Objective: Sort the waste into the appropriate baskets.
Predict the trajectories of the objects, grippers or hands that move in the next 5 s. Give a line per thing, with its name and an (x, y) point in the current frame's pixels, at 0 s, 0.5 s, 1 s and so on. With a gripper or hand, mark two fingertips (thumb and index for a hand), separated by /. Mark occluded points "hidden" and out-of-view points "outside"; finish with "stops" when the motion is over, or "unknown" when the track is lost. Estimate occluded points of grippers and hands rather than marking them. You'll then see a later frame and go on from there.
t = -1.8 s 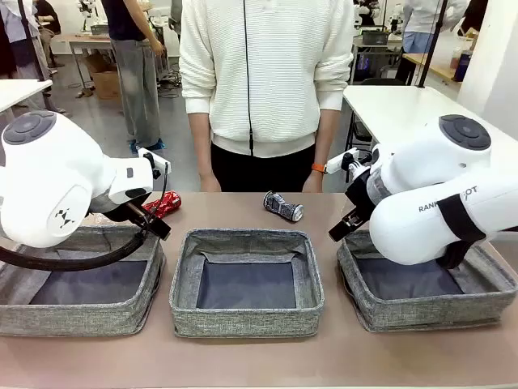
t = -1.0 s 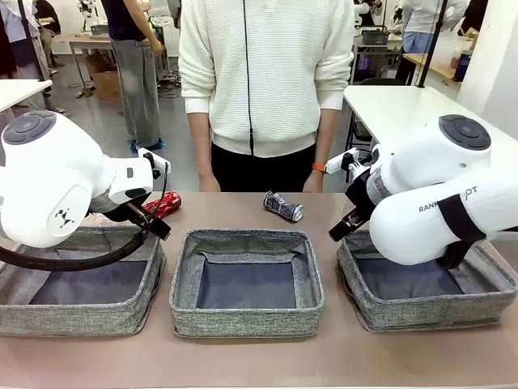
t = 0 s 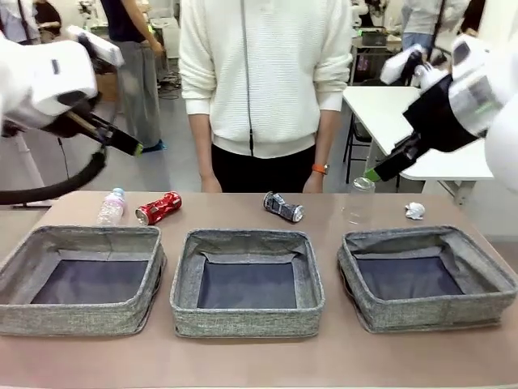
hand on the right: (303, 196)/(309, 207) (303, 195)/(308, 207) (311, 194)/(316, 204) (329, 189)/(338, 198) (375, 175)/(397, 183) (376, 176)/(400, 186) (376, 175)/(400, 186) (376, 174)/(400, 185) stops
robot's left gripper: (136, 149)/(99, 128) (137, 177)/(111, 171) outside outside outside stops
robot's right gripper: (397, 149)/(369, 172) (410, 160)/(385, 164) outside outside outside outside outside (499, 196)/(488, 183) (483, 192)/(465, 186) (473, 182)/(449, 179) (426, 188)/(396, 188)

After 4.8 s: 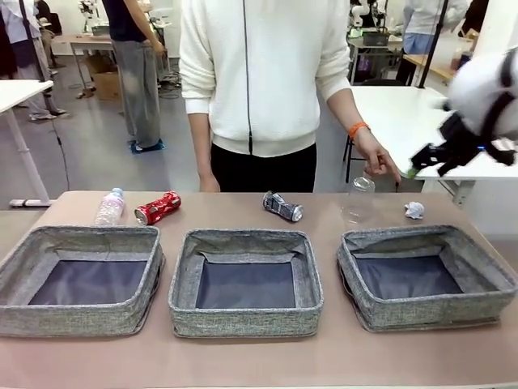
crumpled white paper: (414, 211) (414, 211) (414, 211) (414, 211) (414, 211) (414, 211) (414, 211) (414, 211) (418, 212) (418, 212) (429, 203)
robot's right gripper: (439, 175)/(410, 174) (424, 191)/(395, 190) (424, 198)/(395, 198) (443, 186)/(412, 185) (437, 193)/(407, 192) (434, 199)/(404, 198) (434, 207)/(404, 204) (426, 213)/(405, 211) (422, 214)/(410, 212) (417, 213)/(414, 213) (426, 206)/(423, 205)

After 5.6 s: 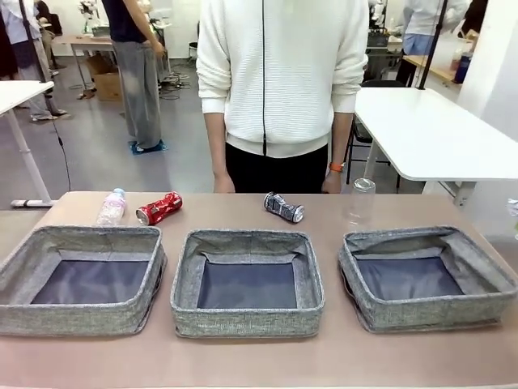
crumpled white paper: (515, 212) (477, 209) (382, 202) (332, 205) (295, 201) (279, 171) (272, 131) (265, 84) (259, 45) stops
hand on the left: (234, 195)/(227, 207) (209, 195)/(203, 207) (196, 195)/(190, 209) (191, 195)/(186, 209) (192, 195)/(187, 209) (202, 195)/(197, 208) (213, 194)/(207, 207) (218, 194)/(211, 206) (219, 194)/(213, 206) (214, 194)/(207, 206) (214, 194)/(207, 207)
hand on the right: (323, 194)/(328, 205) (300, 194)/(306, 206) (295, 196)/(300, 207) (295, 196)/(300, 207) (295, 196)/(300, 207) (299, 196)/(304, 207) (304, 195)/(308, 208) (309, 195)/(313, 208) (309, 195)/(313, 208) (301, 194)/(305, 207) (298, 192)/(303, 204)
robot's right gripper: outside (493, 234)/(489, 233) (376, 189)/(372, 186) (329, 213)/(323, 212) (309, 209)/(302, 207) (285, 166)/(276, 164) (276, 142)/(268, 140) (264, 83)/(256, 80) (264, 50)/(255, 47) stops

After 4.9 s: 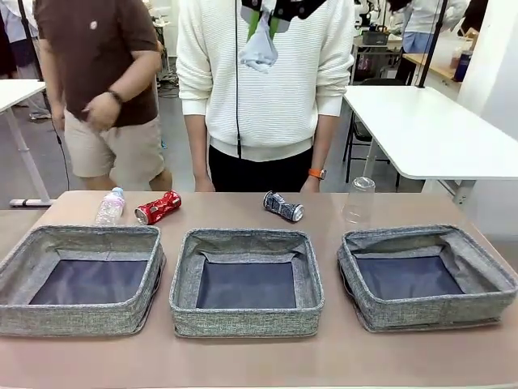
crumpled white paper: (258, 45) (257, 45) (258, 46) (260, 49) (324, 134) (401, 240) (411, 260) (401, 255) (377, 275) (377, 281) (378, 280)
hand on the left: (214, 194)/(207, 207) (214, 194)/(207, 207) (213, 194)/(207, 206) (213, 194)/(207, 206) (214, 194)/(207, 206) (214, 194)/(208, 207) (214, 194)/(208, 207) (213, 194)/(207, 207) (212, 194)/(206, 207) (208, 195)/(202, 207) (202, 195)/(196, 208)
hand on the right: (300, 194)/(304, 207) (290, 186)/(295, 194) (337, 188)/(355, 204) (376, 188)/(402, 212) (375, 188)/(400, 212) (374, 189)/(397, 214) (374, 190)/(397, 214) (374, 189)/(396, 211) (373, 188)/(390, 197) (347, 188)/(358, 196) (305, 192)/(313, 202)
robot's right gripper: (263, 51)/(254, 48) (263, 51)/(254, 48) (263, 51)/(254, 48) (263, 51)/(254, 48) (308, 112)/(300, 110) (406, 257)/(400, 254) (413, 251)/(409, 248) (419, 250)/(401, 237) (423, 253)/(391, 230) (421, 251)/(381, 219) (404, 198)/(374, 149)

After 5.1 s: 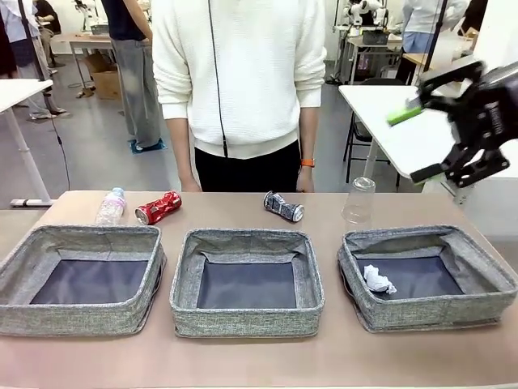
hand on the left: (201, 195)/(195, 208) (197, 195)/(192, 208) (198, 195)/(193, 208) (207, 194)/(202, 207) (215, 189)/(211, 199) (210, 177)/(201, 187) (189, 163)/(169, 178) (189, 163)/(169, 179) (190, 164)/(170, 179) stops
hand on the right: (297, 193)/(303, 203) (292, 195)/(298, 207) (294, 195)/(299, 207) (295, 195)/(300, 207) (301, 195)/(306, 207) (304, 195)/(309, 207) (307, 195)/(312, 207) stops
robot's left gripper: outside outside outside outside outside outside outside outside (118, 174)/(97, 176) (154, 187)/(133, 173) (168, 190)/(147, 178)
robot's right gripper: (409, 180)/(385, 125) (481, 173)/outside (475, 182)/(516, 119) (479, 181)/outside stops

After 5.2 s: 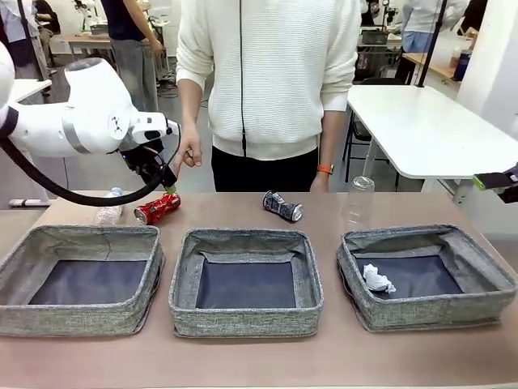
crushed red can: (158, 208) (158, 208) (158, 208) (159, 207) (159, 207) (137, 199) (100, 186) (75, 172) (110, 148) (185, 92) (260, 36)
hand on the left: (192, 165)/(173, 182) (193, 165)/(176, 182) (194, 166)/(177, 183) (195, 166)/(178, 183) (194, 166)/(178, 183) (193, 172)/(180, 188) (192, 184)/(183, 197) (193, 194)/(186, 205) (197, 194)/(191, 207) (206, 194)/(199, 207) (214, 194)/(207, 207)
hand on the right: (311, 195)/(316, 207) (311, 195)/(316, 207) (312, 195)/(316, 207) (312, 195)/(316, 207) (310, 195)/(315, 207) (304, 195)/(309, 206) (295, 195)/(301, 206) (288, 195)/(294, 206) (289, 195)/(295, 207) (295, 195)/(300, 207) (300, 195)/(306, 207)
robot's left gripper: (172, 192)/(151, 182) (178, 214)/(158, 203) (175, 221)/(155, 209) (165, 215)/(161, 212) (166, 216)/(160, 212) (162, 217)/(157, 215) (103, 178)/(94, 177) (88, 187)/(77, 185) (126, 156)/(112, 157) (202, 101)/(184, 105) (274, 60)/(258, 68)

